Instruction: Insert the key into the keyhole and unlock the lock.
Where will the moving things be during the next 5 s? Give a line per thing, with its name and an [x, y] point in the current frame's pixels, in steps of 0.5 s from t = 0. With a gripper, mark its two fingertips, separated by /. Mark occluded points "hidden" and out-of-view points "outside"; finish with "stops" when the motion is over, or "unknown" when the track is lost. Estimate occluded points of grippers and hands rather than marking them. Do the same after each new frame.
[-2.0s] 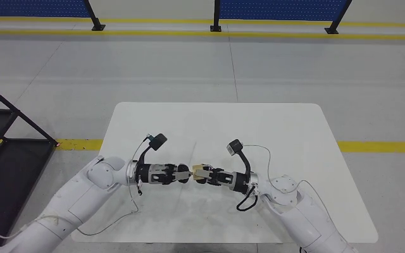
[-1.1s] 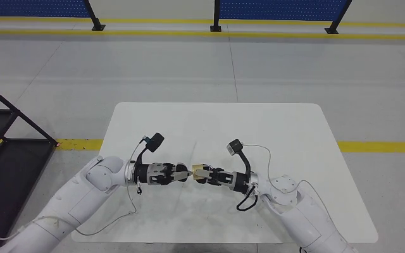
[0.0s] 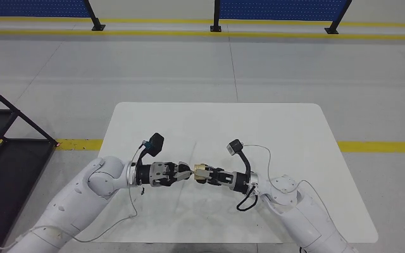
robot's left gripper: [192, 174]/[192, 174] [191, 175]/[192, 175] [192, 176]/[192, 176] [192, 176]/[192, 177] [192, 176]/[192, 177] [191, 177]/[191, 177] [193, 176]/[193, 177] [193, 176]/[193, 176] [194, 177]/[194, 178] [172, 156]/[178, 189] [151, 150]/[161, 192]

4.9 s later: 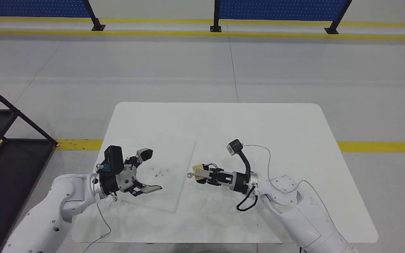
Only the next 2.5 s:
robot's right gripper: [195, 172]/[195, 172] [198, 171]/[198, 171] [200, 174]/[200, 174] [201, 175]/[201, 175] [193, 170]/[217, 173] [195, 166]/[225, 162]

